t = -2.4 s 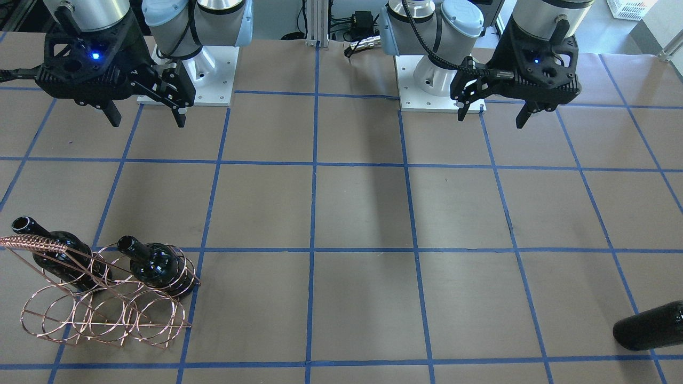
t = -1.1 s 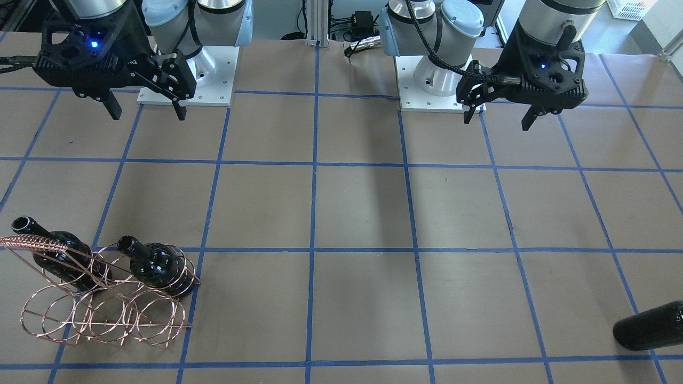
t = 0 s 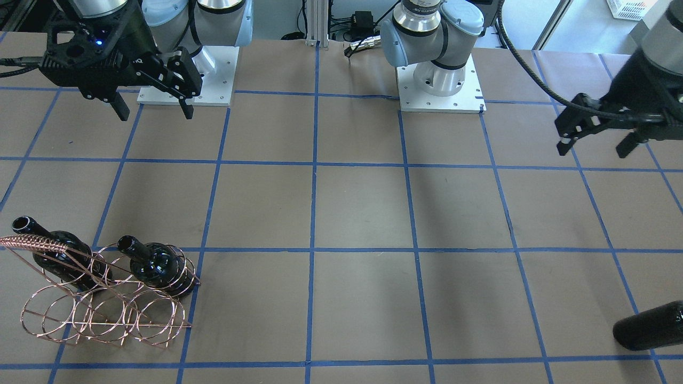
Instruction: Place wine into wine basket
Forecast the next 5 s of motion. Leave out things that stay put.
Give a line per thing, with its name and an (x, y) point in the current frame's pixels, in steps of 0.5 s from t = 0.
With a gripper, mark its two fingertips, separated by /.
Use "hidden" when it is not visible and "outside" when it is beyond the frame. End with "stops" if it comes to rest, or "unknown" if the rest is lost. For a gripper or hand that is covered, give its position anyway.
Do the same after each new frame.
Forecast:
dark wine bottle: (664, 323) (664, 323) (664, 323) (664, 323) (664, 323) (664, 323) (664, 323) (664, 323) (663, 323) (661, 320) (655, 309)
robot's left gripper: (617, 153)/(562, 152) outside/(658, 186) outside outside outside outside outside outside outside outside outside

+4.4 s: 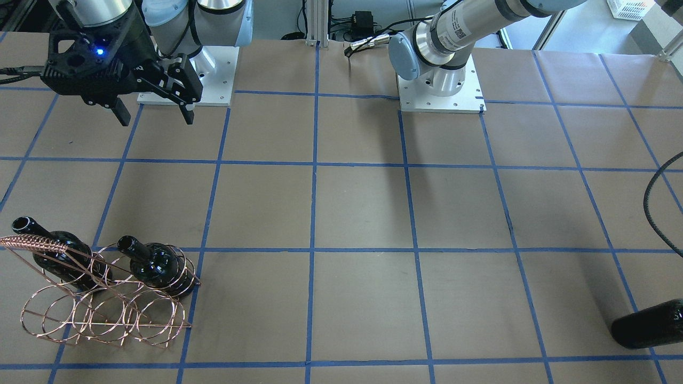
dark wine bottle: (662, 321) (657, 310) (599, 283) (535, 253) (475, 227) (436, 222) (397, 218) (379, 216) (375, 215) stops
robot's left gripper: outside outside (670, 277)/(652, 276) (591, 247)/(573, 247) (502, 210)/(485, 210) (432, 198)/(415, 199) (403, 201)/(386, 201) (397, 199)/(381, 200) (390, 201)/(374, 201) (387, 204)/(371, 205) (388, 205)/(368, 206)
robot's right gripper: (188, 123)/(129, 123) (189, 121)/(129, 122) (191, 122)/(132, 123) (191, 121)/(133, 121) (192, 120)/(133, 121) (192, 120)/(134, 121) (191, 119)/(132, 120) (191, 119)/(132, 120) (190, 117)/(132, 117) (189, 115)/(131, 115) (190, 108)/(131, 109)

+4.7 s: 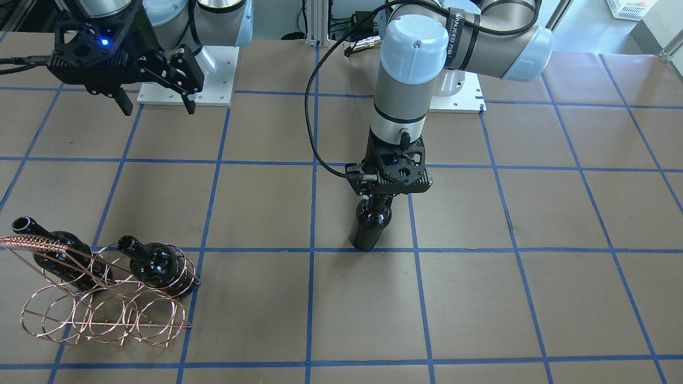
robot's left gripper: (387, 205)/(370, 206) (392, 200)/(358, 201) (400, 175)/(352, 174) (457, 168)/(405, 166) (505, 150)/(452, 148) (524, 135)/(471, 136) (519, 130)/(467, 130) (515, 132)/(464, 132) (516, 132)/(464, 132) (521, 131)/(469, 132) (528, 130)/(475, 132)
robot's right gripper: (190, 112)/(131, 113) (190, 108)/(132, 109) (191, 108)/(132, 109) (191, 108)/(132, 109) (192, 114)/(133, 115) (244, 132)/(186, 131) (322, 147)/(269, 142) (359, 150)/(308, 147) (395, 175)/(347, 174) (397, 190)/(351, 190) (385, 196)/(358, 196)

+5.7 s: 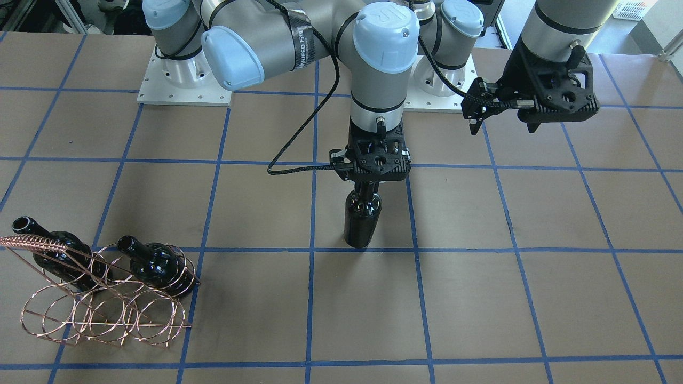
dark wine bottle: (363, 212) (296, 199) (227, 191) (155, 196) (91, 204) (92, 241) (94, 243) (95, 245) (100, 248) (107, 250) (114, 252)
robot's left gripper: (527, 129)/(474, 131) (510, 128)/(459, 128) (497, 120)/(446, 120) stops
robot's right gripper: (372, 191)/(356, 191) (326, 175)/(308, 175) (216, 151)/(196, 152) (105, 137)/(82, 139) (68, 167)/(44, 170) (61, 207)/(37, 211) (62, 214)/(38, 219) (67, 217)/(44, 221) (77, 222)/(55, 227) (95, 229)/(73, 234) (107, 212)/(50, 224)

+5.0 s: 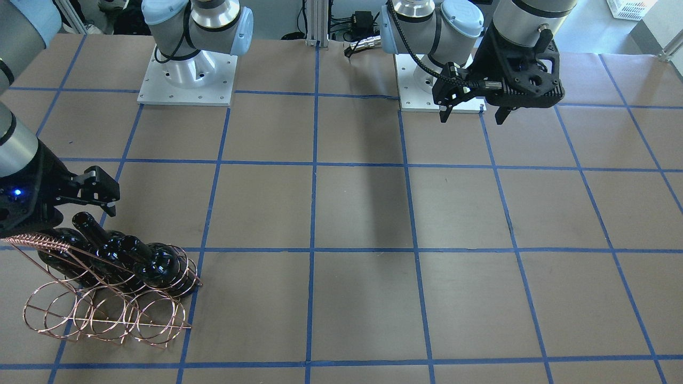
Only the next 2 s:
robot's right gripper: (108, 213)/(51, 225) (102, 135)/(34, 142) (160, 88)/(97, 86) (184, 128)/(121, 127) (184, 131)/(121, 131)

